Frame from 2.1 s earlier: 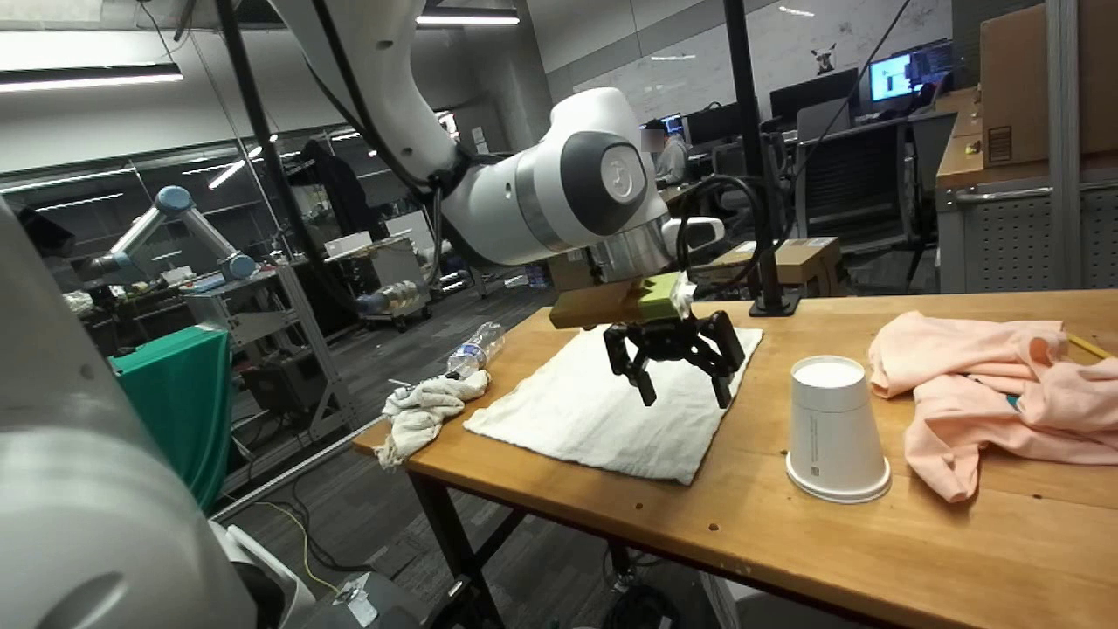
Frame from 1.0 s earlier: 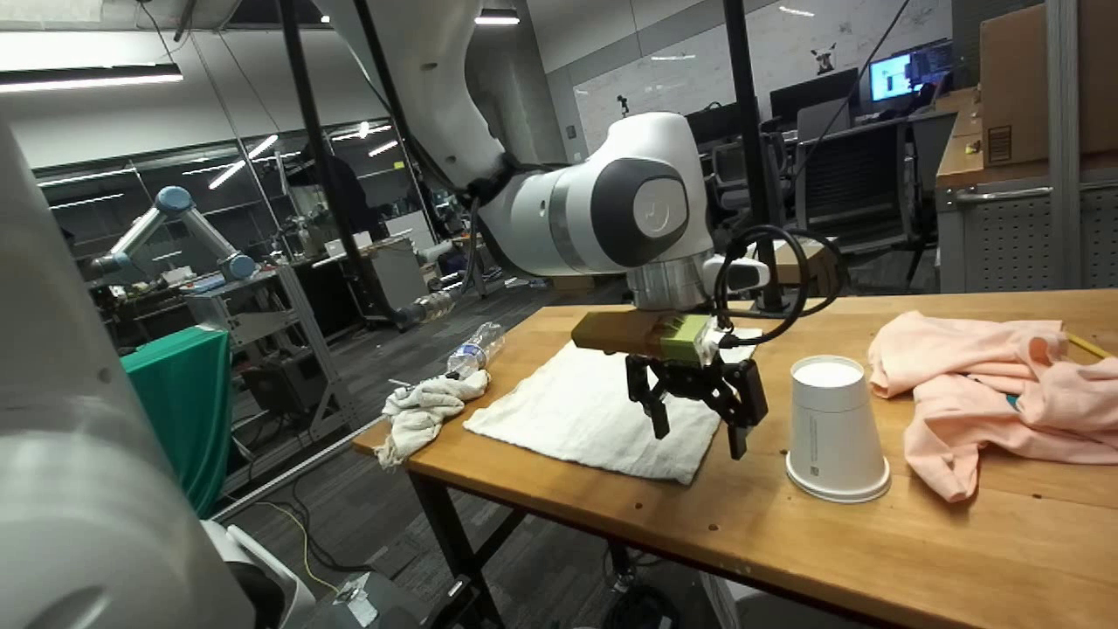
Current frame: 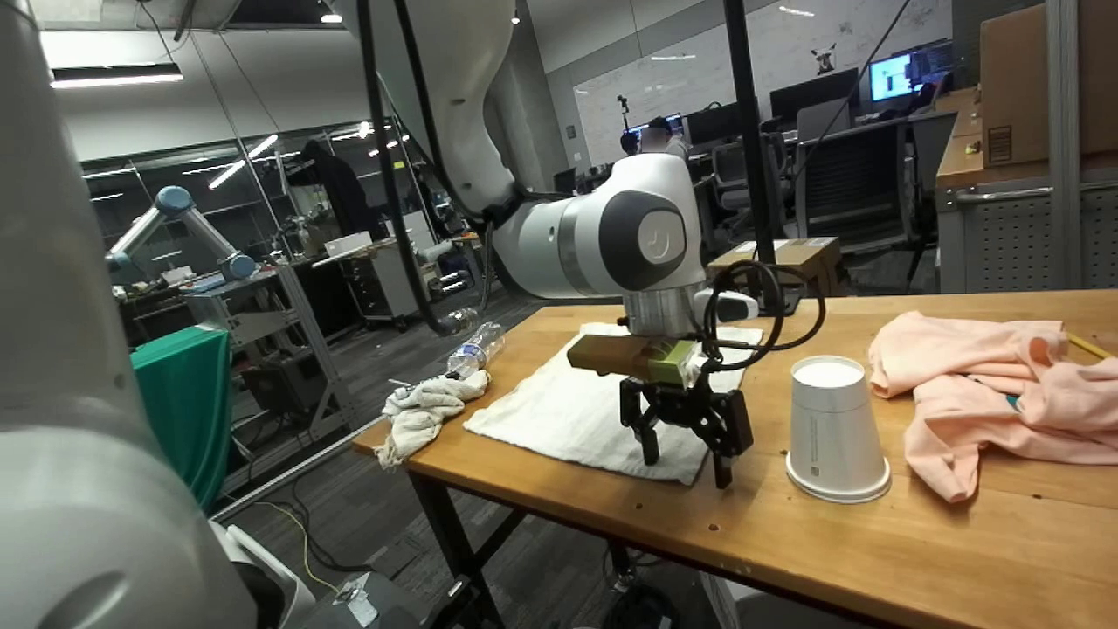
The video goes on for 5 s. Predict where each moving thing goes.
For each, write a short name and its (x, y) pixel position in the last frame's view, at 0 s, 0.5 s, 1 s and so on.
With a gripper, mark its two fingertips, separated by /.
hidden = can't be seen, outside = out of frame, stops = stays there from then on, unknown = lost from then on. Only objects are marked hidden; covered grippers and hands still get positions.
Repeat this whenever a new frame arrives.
white towel: (620, 398) (624, 402) (628, 405) (628, 402) (621, 396) (612, 384) (608, 368) (601, 364) (593, 359) stops
gripper: (722, 483)/(655, 464) (724, 487)/(685, 474) (714, 479)/(705, 477) (704, 454)/(695, 454) (656, 399)/(649, 400) (622, 348)/(616, 350) (599, 312)/(593, 313) (578, 317)/(573, 318) (563, 310)/(558, 311) (565, 299)/(561, 300) (579, 311)/(563, 313)

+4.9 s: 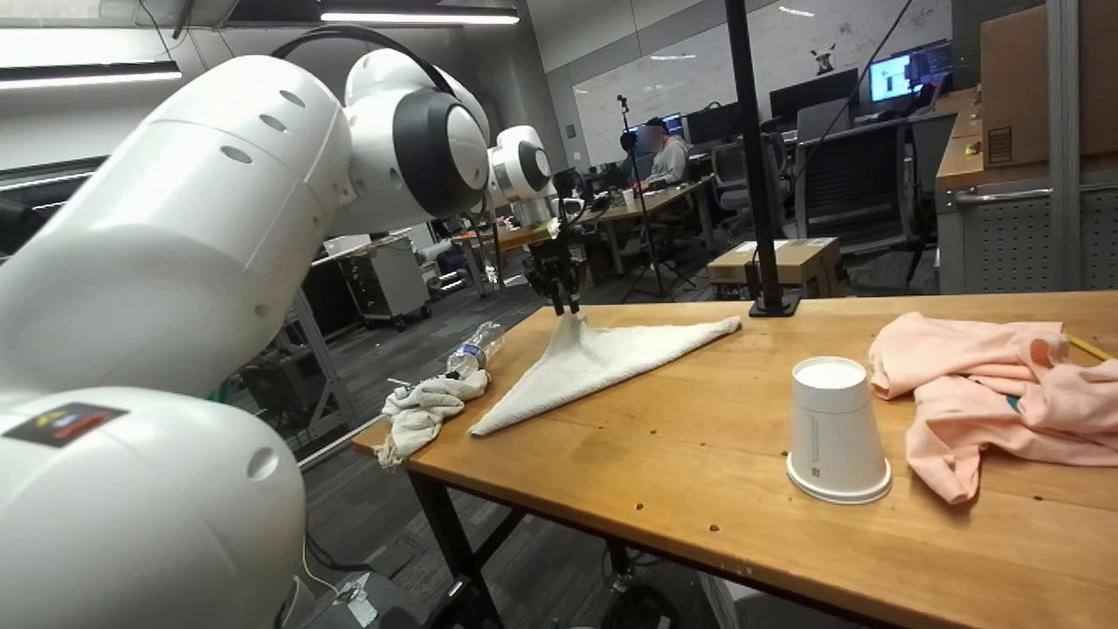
gripper: (577, 311)/(563, 314) (606, 293)/(573, 297) (663, 259)/(621, 266) (729, 262)/(678, 271) (745, 278)/(692, 283) (730, 274)/(681, 273) (717, 284)/(671, 286) (731, 304)/(685, 311) (734, 298)/(687, 307) (739, 317)/(692, 325) (736, 331)/(689, 339)

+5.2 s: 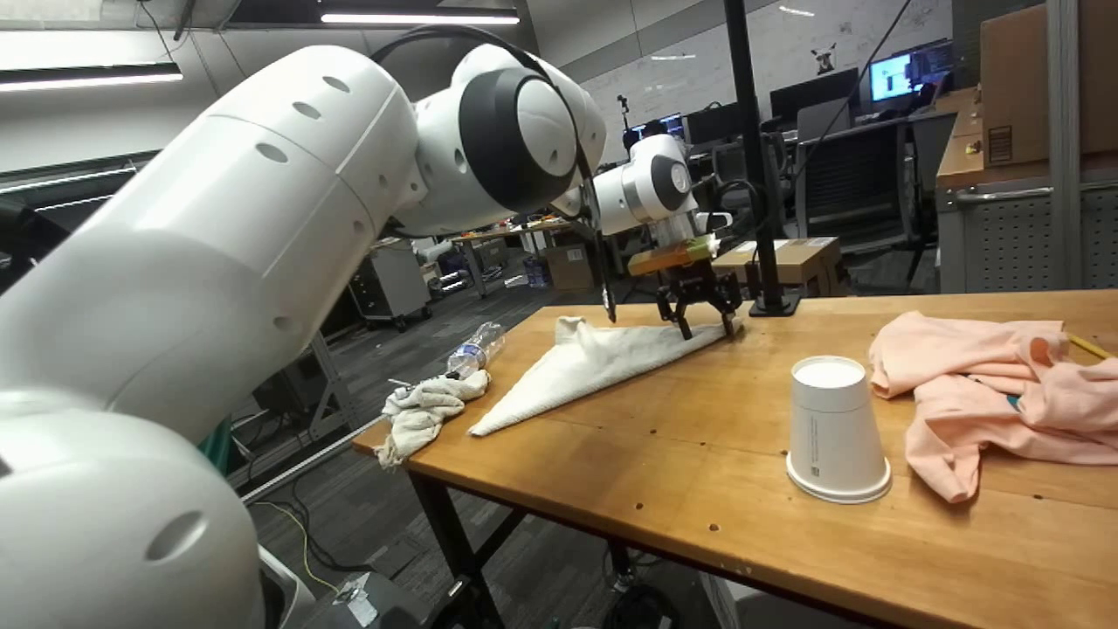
white towel: (590, 362) (594, 361) (594, 359) (592, 357) (589, 355) (584, 356) (562, 372) (545, 395) (538, 401) (531, 407) (517, 410)
gripper: (731, 333)/(691, 340) (711, 338)/(697, 340) (700, 330)/(697, 330) (693, 295)/(690, 296) (672, 276)/(670, 277) (625, 291)/(623, 292) (559, 335)/(557, 336) (518, 393)/(515, 394) (504, 410)/(502, 411) (492, 401)/(490, 403) (463, 396)/(461, 397)

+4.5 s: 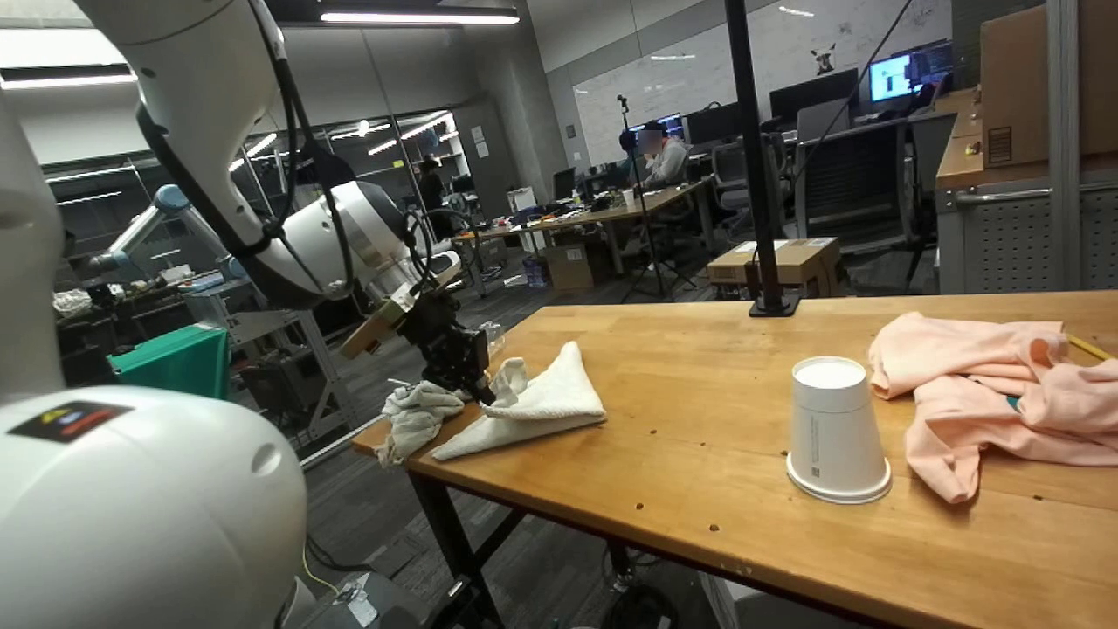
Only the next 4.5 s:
white towel: (531, 407) (516, 410) (502, 413) (496, 416) stops
gripper: (490, 400)/(488, 402) (460, 396)/(458, 397) (431, 403)/(430, 405) (428, 411)/(426, 412) (421, 428)/(419, 430) (423, 429)/(406, 441) (425, 419)/(393, 442) (442, 403)/(404, 421) stops

